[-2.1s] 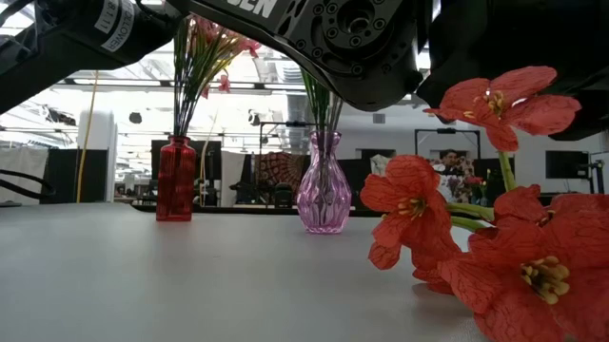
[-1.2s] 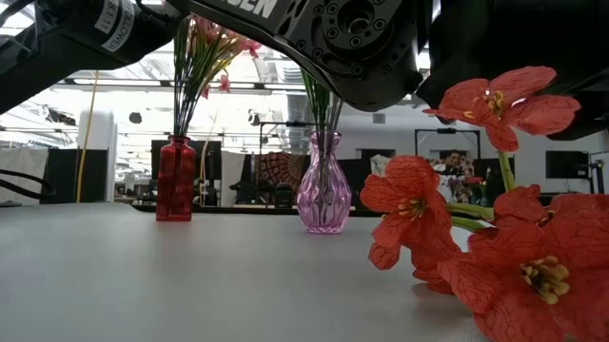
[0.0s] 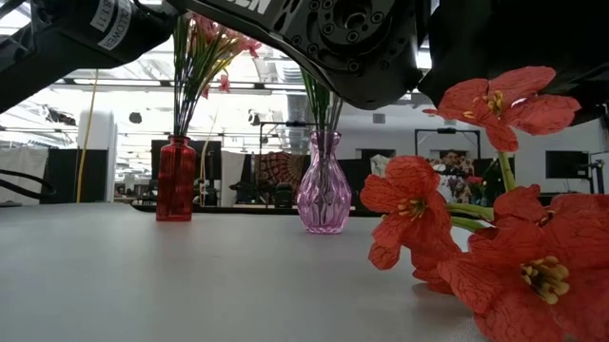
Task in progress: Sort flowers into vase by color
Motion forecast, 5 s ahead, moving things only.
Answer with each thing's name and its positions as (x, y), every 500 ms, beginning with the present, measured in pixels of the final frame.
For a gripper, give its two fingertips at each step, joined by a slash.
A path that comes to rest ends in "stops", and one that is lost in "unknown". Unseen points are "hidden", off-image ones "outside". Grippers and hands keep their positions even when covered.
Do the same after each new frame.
robot's left gripper: outside outside outside outside outside outside outside outside outside (561, 130)/outside (494, 202)/outside

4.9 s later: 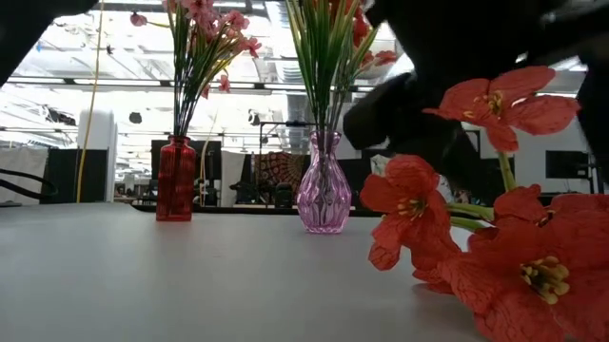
red artificial flower bunch: (504, 214) (501, 209) (419, 249) (320, 138) (221, 28) hidden hidden hidden hidden hidden hidden
robot's left gripper: (496, 186)/outside (490, 246)/(581, 252) (506, 254)/(528, 256) (508, 182)/(511, 182) outside outside outside outside outside outside outside

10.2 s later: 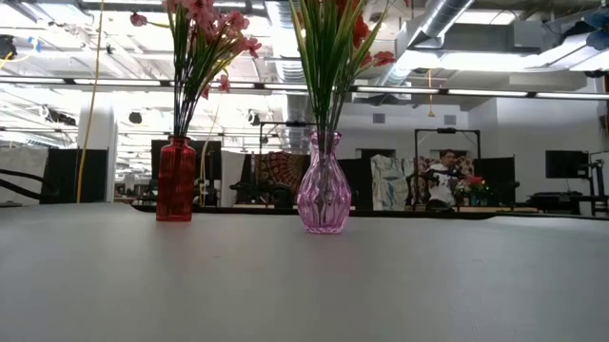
red artificial flower bunch: hidden (208, 11) (217, 28) (229, 46) (234, 49) (222, 25) (229, 16) (249, 11) (268, 14) (272, 16) (274, 19)
robot's left gripper: outside outside outside (239, 22)/(240, 21) (251, 56)/(252, 57) (232, 33)/(233, 33) (242, 18)/(242, 16) (273, 11)/(273, 10) (293, 35)/(293, 34) (297, 38)/(297, 37) (295, 43)/(296, 41)

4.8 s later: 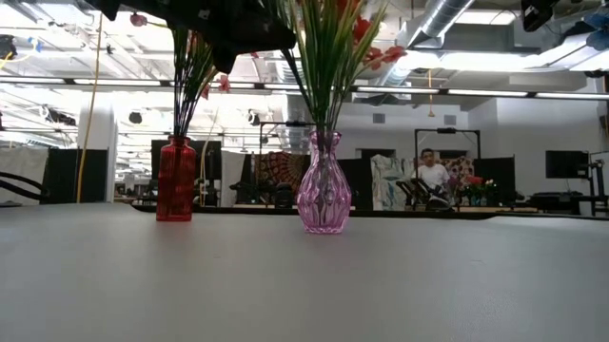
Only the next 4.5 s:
red artificial flower bunch: (274, 19) (274, 19) (278, 19) (279, 17) (279, 16) (280, 15) (283, 22) (285, 26) (286, 28) (296, 34)
robot's left gripper: (295, 43)/(296, 42) (296, 41)/(296, 39) (295, 44)/(297, 36) (297, 37)/(300, 28) (300, 26)/(300, 25) (300, 26)/(300, 26) (298, 36)/(298, 36) (296, 40)/(297, 38) (296, 44)/(298, 41) (297, 41)/(302, 25)

